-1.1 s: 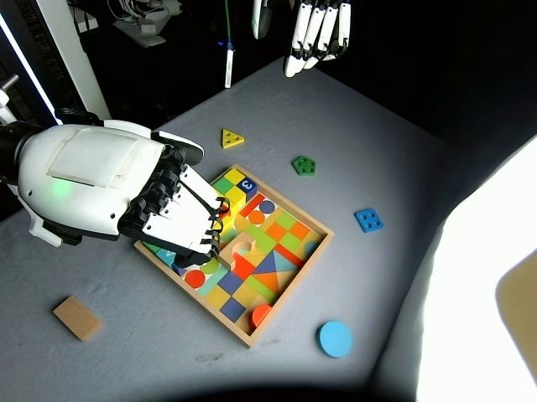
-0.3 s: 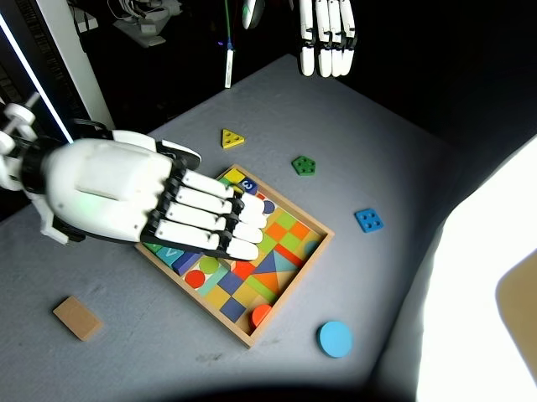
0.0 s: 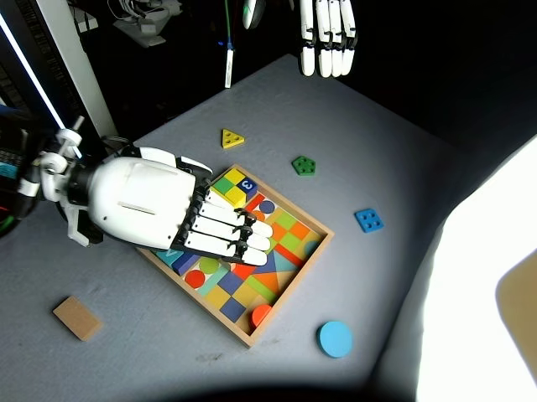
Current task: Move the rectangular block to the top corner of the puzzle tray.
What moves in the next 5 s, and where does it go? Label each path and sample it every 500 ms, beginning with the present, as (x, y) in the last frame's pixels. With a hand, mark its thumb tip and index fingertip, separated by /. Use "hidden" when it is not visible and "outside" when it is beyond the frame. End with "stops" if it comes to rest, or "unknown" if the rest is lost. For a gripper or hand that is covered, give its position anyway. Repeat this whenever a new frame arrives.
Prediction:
wooden arch block: (237, 250) (237, 250) hidden hidden hidden hidden hidden hidden (252, 300) (253, 303) (255, 306)
left robot hand: (211, 178)/(272, 230) (210, 177)/(267, 231) (211, 184)/(264, 239) (216, 192)/(266, 245) (216, 195)/(265, 247) (216, 193)/(266, 245) (217, 206)/(269, 261) (221, 226)/(274, 288) (225, 242)/(277, 309) (228, 245)/(280, 313) (231, 249)/(283, 317)

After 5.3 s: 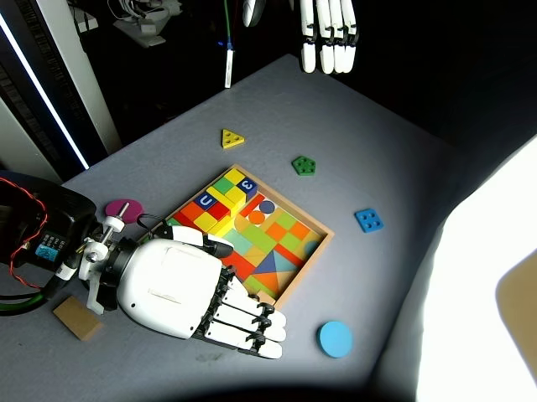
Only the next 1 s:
left robot hand: (232, 250)/(285, 320) (218, 234)/(278, 321) (207, 220)/(272, 322)

